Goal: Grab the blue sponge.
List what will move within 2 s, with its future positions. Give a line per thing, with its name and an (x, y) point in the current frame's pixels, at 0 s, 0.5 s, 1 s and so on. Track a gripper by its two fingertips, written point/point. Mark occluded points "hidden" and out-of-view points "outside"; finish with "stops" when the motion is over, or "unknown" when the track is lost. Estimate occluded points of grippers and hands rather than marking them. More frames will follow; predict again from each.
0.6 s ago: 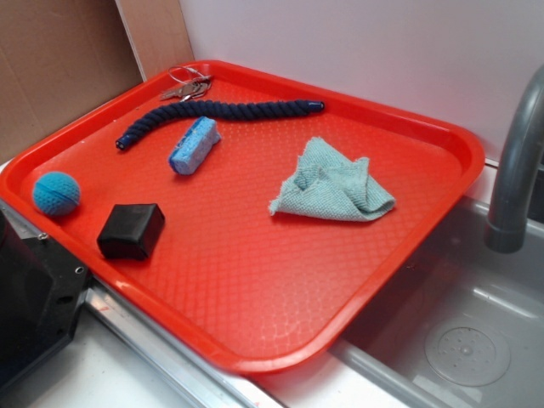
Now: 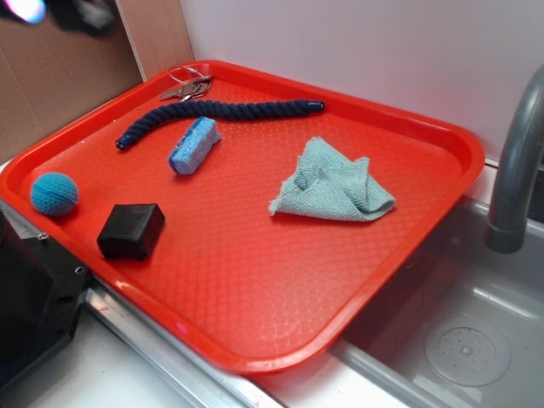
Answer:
robot's right gripper: (31, 15)/(83, 25) (130, 77)/(194, 79) (147, 114)/(204, 118) (178, 146)/(233, 155) (165, 148)/(211, 157)

